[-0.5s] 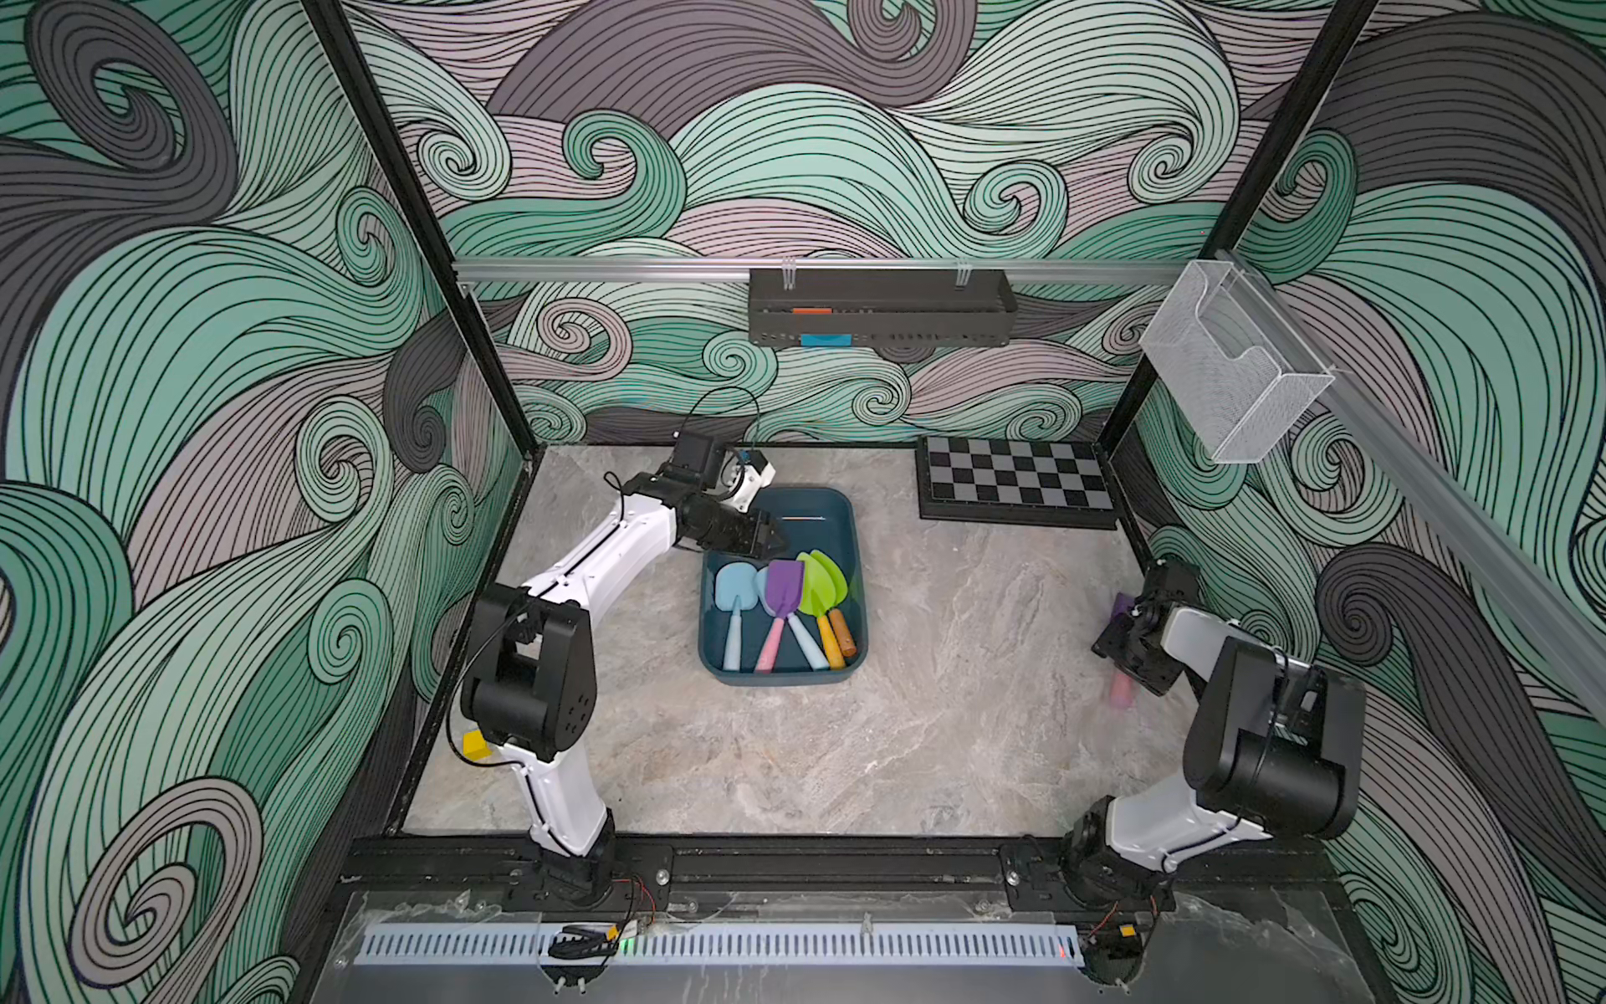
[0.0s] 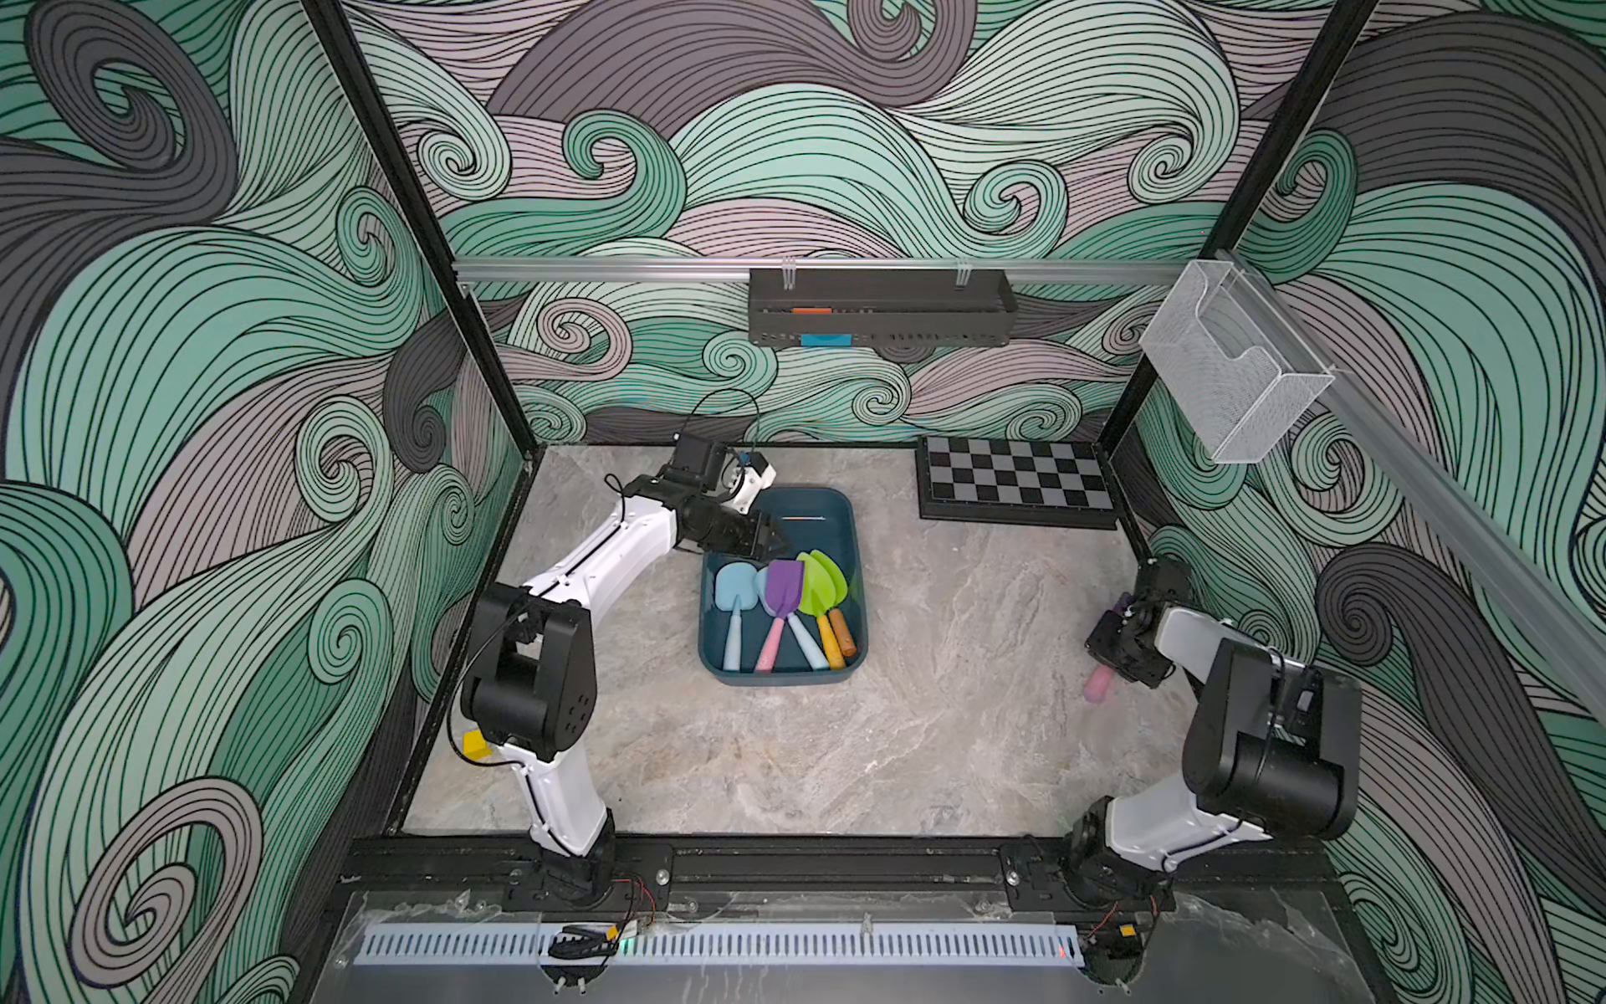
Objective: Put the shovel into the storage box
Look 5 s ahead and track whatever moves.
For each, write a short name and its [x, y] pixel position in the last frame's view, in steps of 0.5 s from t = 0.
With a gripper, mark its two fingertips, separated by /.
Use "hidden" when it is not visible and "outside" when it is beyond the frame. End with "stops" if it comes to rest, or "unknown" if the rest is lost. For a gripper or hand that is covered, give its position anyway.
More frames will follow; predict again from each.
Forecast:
purple shovel with pink handle: [1119, 643] [1025, 623] [931, 603] [893, 599] [892, 605] [880, 640] [883, 655] [886, 655] [886, 655] [890, 658] [902, 659]
left gripper: [778, 552]/[785, 535] [816, 562]/[823, 544] [853, 571]/[861, 553] [865, 575]/[873, 557] [859, 573]/[866, 556] [844, 584]/[851, 565] [838, 590]/[846, 570] stops
right gripper: [1094, 645]/[1122, 668] [1009, 635]/[1034, 653] [925, 624]/[946, 638] [891, 623]/[911, 634] [891, 625]/[911, 635] [882, 622]/[895, 642] [889, 633]/[896, 662] [893, 656]/[898, 686] [878, 671]/[885, 699] [878, 683]/[897, 697] [894, 693]/[922, 695]

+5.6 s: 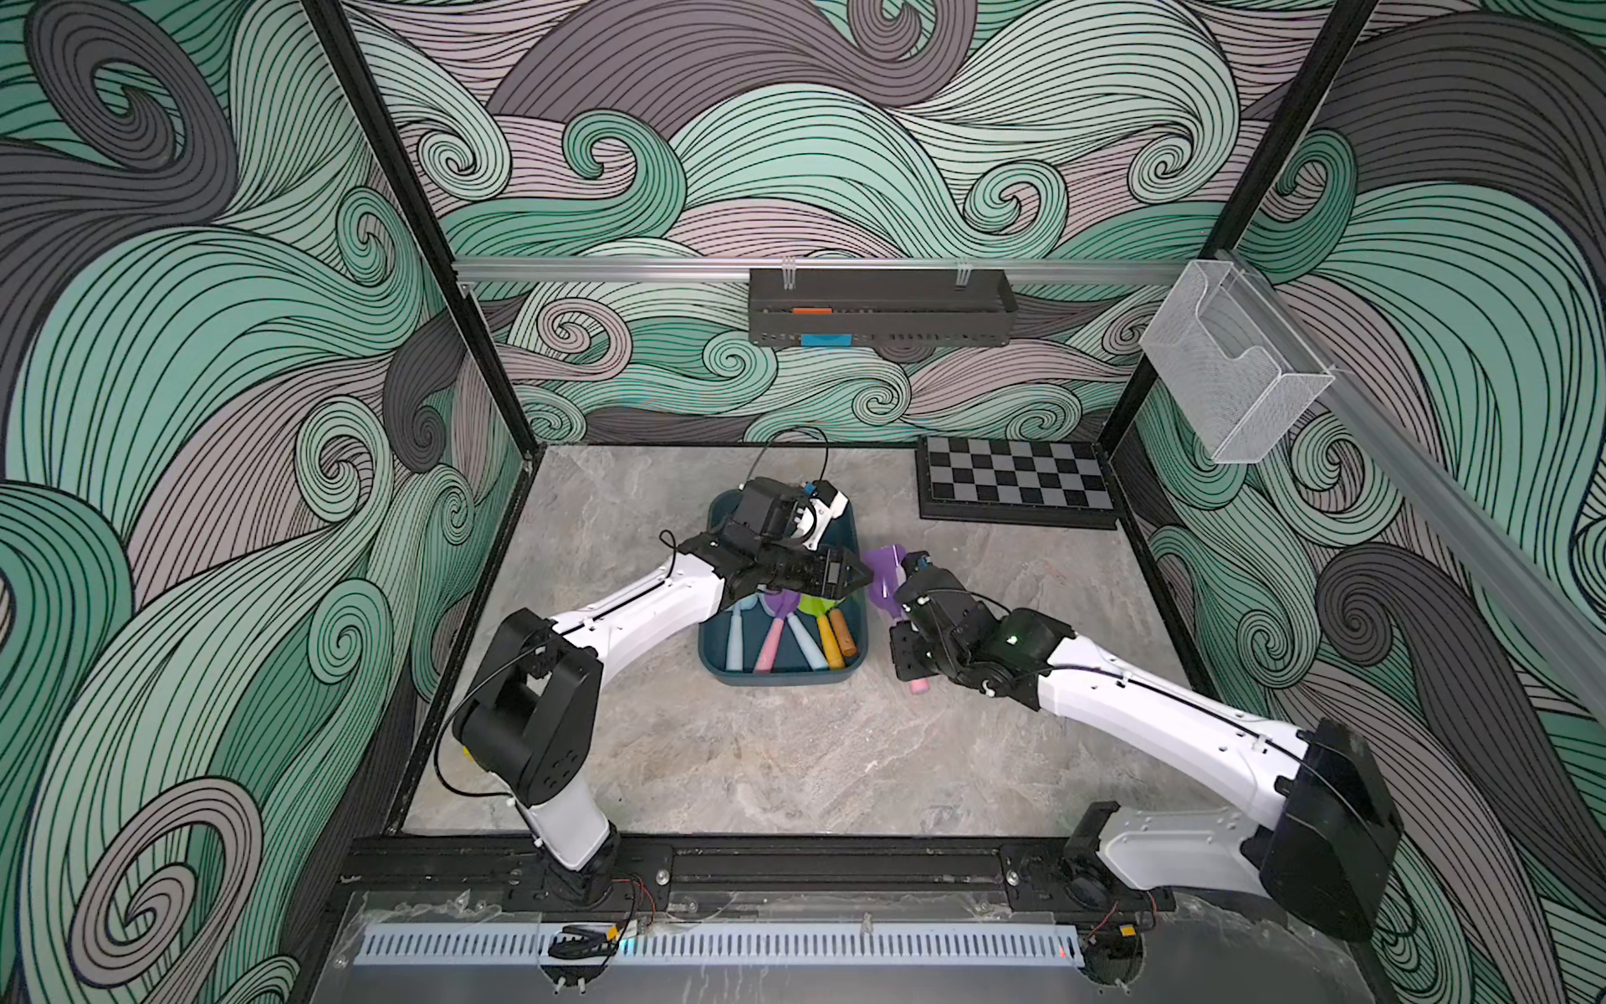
purple shovel with pink handle: [896, 607] [882, 613] [853, 589] [773, 572] [770, 602] [763, 607] stops
left gripper: [866, 587]/[873, 570] [869, 583]/[876, 568] [838, 561]/[846, 546] [765, 544]/[773, 529] [760, 570]/[773, 557] [742, 573]/[757, 556] [692, 568]/[698, 535] [637, 610]/[628, 575] [637, 609]/[627, 574] [648, 608]/[640, 571] [652, 607]/[645, 570]
right gripper: [896, 653]/[918, 658] [880, 656]/[902, 663] [875, 637]/[890, 677] [899, 658]/[919, 701] [916, 670]/[934, 713] [920, 657]/[936, 699] [945, 618]/[954, 656] [980, 594]/[983, 633] [988, 581]/[988, 621] stops

